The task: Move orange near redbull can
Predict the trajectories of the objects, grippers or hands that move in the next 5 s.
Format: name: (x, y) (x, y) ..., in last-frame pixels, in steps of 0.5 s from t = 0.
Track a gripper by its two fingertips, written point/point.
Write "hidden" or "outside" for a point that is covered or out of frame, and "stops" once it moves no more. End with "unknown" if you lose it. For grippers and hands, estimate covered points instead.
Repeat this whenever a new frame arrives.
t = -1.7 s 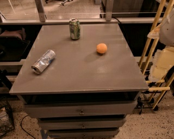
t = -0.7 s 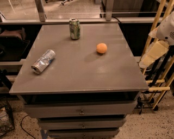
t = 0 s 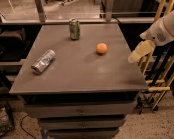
orange: (102, 48) (102, 48) (102, 48) (102, 48) (102, 48) (102, 48) (102, 48) (101, 49) (101, 47) (100, 45) (90, 47)
robot gripper: (130, 60)/(140, 36) (124, 62)/(134, 37) (113, 62)/(122, 36) (104, 59)/(113, 35) (97, 58)/(108, 35) (94, 57)/(105, 36) (94, 57)/(104, 38) (95, 55)/(100, 44) (97, 52)/(100, 44) (95, 50)/(98, 42) (86, 52)/(88, 43)

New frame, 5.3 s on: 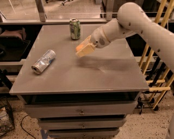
orange: (82, 50) (71, 52) (65, 55) (62, 57) (62, 58) stops
robot gripper: (77, 55)/(80, 46) (67, 57)/(69, 48) (61, 60)/(63, 51) (58, 62)/(61, 53) (57, 63)/(61, 54) (57, 63)/(60, 54) (57, 63)/(60, 54) (56, 68)/(63, 51) (56, 72)/(65, 48) (58, 71)/(67, 46) (71, 66)/(78, 41)

